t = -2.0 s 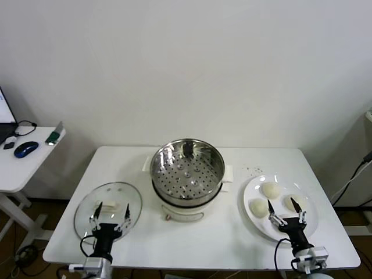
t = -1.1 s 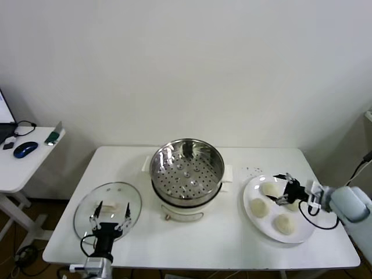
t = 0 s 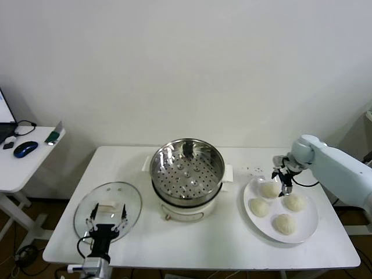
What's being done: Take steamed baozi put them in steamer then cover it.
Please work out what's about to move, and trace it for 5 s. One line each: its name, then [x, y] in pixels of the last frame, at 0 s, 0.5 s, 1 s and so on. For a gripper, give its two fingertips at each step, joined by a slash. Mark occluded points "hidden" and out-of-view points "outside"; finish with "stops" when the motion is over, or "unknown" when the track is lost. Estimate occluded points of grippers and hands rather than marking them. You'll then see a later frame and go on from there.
white baozi: [270, 189] [269, 190] [268, 187] [246, 157] [224, 135] [203, 147] [187, 158] stops
robot's left gripper: [98, 202]/[123, 203] [97, 204]/[123, 205] [96, 205]/[122, 206] [96, 206]/[122, 207] [97, 207]/[123, 207] [95, 207]/[122, 208] [93, 210]/[120, 210] [93, 209]/[120, 210] [94, 208]/[121, 209] [96, 209]/[122, 210] [93, 212]/[120, 213]
robot's right gripper: [273, 180]/[279, 198] [269, 184]/[276, 200] [268, 178]/[274, 192] [248, 140]/[259, 153] [205, 132]/[222, 138] [181, 148]/[199, 149] [181, 158]/[198, 158] [180, 155]/[200, 156] [206, 135]/[225, 145] [253, 160]/[263, 180] [265, 190]/[271, 210]

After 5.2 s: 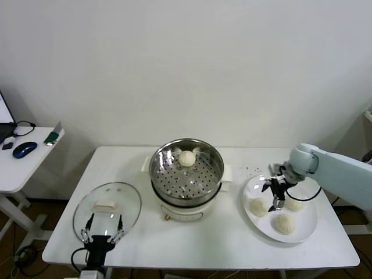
white baozi: [259, 208] [259, 208] [247, 183] [234, 157] [217, 136] [182, 153] [171, 170] [170, 175] stops
robot's left gripper: [93, 213]/[120, 214] [93, 214]/[120, 215] [94, 214]/[121, 215] [97, 213]/[124, 215] [102, 213]/[129, 215] [103, 211]/[129, 213] [100, 212]/[127, 214] [100, 212]/[127, 214] [100, 210]/[127, 212] [98, 212]/[124, 214] [97, 214]/[124, 216]
robot's right gripper: [263, 194]/[269, 214] [259, 201]/[264, 219] [260, 196]/[264, 212] [250, 150]/[253, 166] [211, 130]/[213, 146] [180, 150]/[183, 166] [173, 166]/[176, 182] [175, 161]/[179, 180] [215, 147]/[221, 166] [264, 178]/[272, 199] [284, 208]/[293, 230]

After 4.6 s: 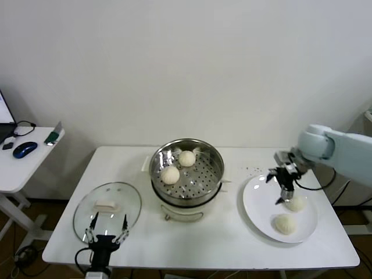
white baozi: [285, 224] [285, 224] [285, 224] [282, 212] [258, 172] [220, 161] [196, 179] [189, 189] stops
robot's left gripper: [98, 212]/[124, 213] [97, 216]/[124, 217] [98, 219]/[124, 220] [98, 219]/[125, 221] [98, 219]/[125, 221] [101, 217]/[127, 221] [101, 214]/[128, 217] [102, 215]/[128, 219] [101, 216]/[127, 219] [102, 214]/[128, 217] [101, 218]/[127, 221]
robot's right gripper: [272, 188]/[281, 210] [285, 209]/[294, 232] [283, 214]/[291, 236] [280, 207]/[288, 224] [252, 157]/[268, 169] [207, 157]/[227, 161] [184, 185]/[204, 184] [180, 192]/[203, 189] [186, 165]/[208, 169] [233, 141]/[244, 159] [280, 170]/[287, 190]

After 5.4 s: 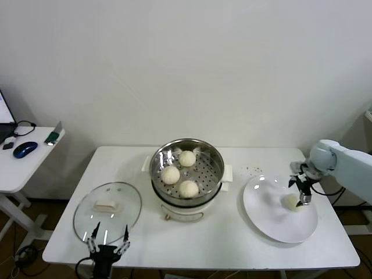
white baozi: [295, 202] [294, 202] [291, 197] [266, 158] [234, 152] [201, 155] [201, 169] stops
robot's left gripper: [99, 221]/[126, 224] [100, 223]/[126, 226] [100, 224]/[126, 227] [104, 222]/[130, 225] [108, 221]/[134, 225] [107, 214]/[134, 217] [106, 211]/[132, 214] [106, 210]/[133, 212] [106, 208]/[132, 211] [99, 205]/[126, 208] [95, 201]/[122, 205]
robot's right gripper: [292, 189]/[299, 208] [293, 194]/[300, 213] [291, 192]/[296, 208] [267, 150]/[270, 165] [226, 129]/[227, 144] [205, 150]/[207, 166] [204, 162]/[206, 177] [205, 161]/[208, 179] [206, 148]/[208, 167] [211, 127]/[208, 146] [226, 114]/[213, 130]

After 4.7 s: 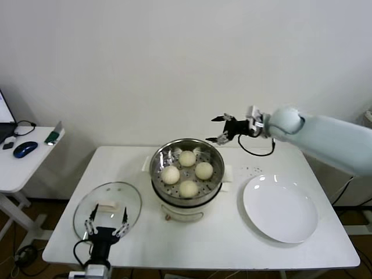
glass lid with white handle: [108, 213] [108, 213] [108, 213] [108, 213] [108, 213] [108, 213] [106, 212] [100, 206] [89, 189] [115, 173] [151, 159]
robot's left gripper: [98, 203]/[125, 206] [93, 200]/[120, 205] [99, 192]/[116, 205] [107, 196]/[109, 211] [106, 192]/[107, 205] [105, 187]/[107, 199] [107, 188]/[108, 194] [102, 186]/[103, 188] [87, 169]/[88, 170] [96, 142]/[97, 143] [146, 135]/[147, 137]
robot's right gripper: [214, 121]/[208, 140] [238, 112]/[222, 125] [275, 130]/[256, 134] [299, 157]/[279, 159] [304, 168]/[283, 170] [305, 175]/[284, 177] [304, 179]/[283, 181] [303, 180]/[282, 182] [303, 177]/[282, 180] [296, 174]/[275, 178] [295, 171]/[274, 175]

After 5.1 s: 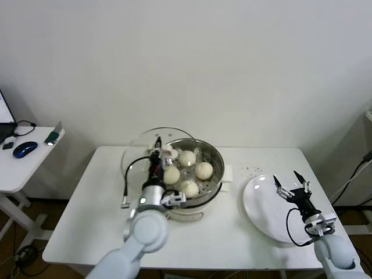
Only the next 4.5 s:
glass lid with white handle: [159, 160] [182, 166] [187, 168] stops
robot's left gripper: [156, 136]/[156, 138] [180, 141]/[180, 143] [186, 145]/[186, 147] [189, 145]/[189, 147] [188, 146]/[188, 148] [186, 144]/[186, 149] [179, 140]/[181, 156] [147, 147]/[159, 164] [107, 165]/[131, 175] [87, 185]/[113, 187]
robot's right gripper: [295, 172]/[274, 176] [296, 175]/[275, 179] [296, 176]/[275, 180] [296, 177]/[275, 181] [296, 178]/[275, 182] [296, 179]/[276, 183] [297, 179]/[276, 183] [297, 178]/[276, 183] [292, 180]/[272, 185] [290, 180]/[269, 184]

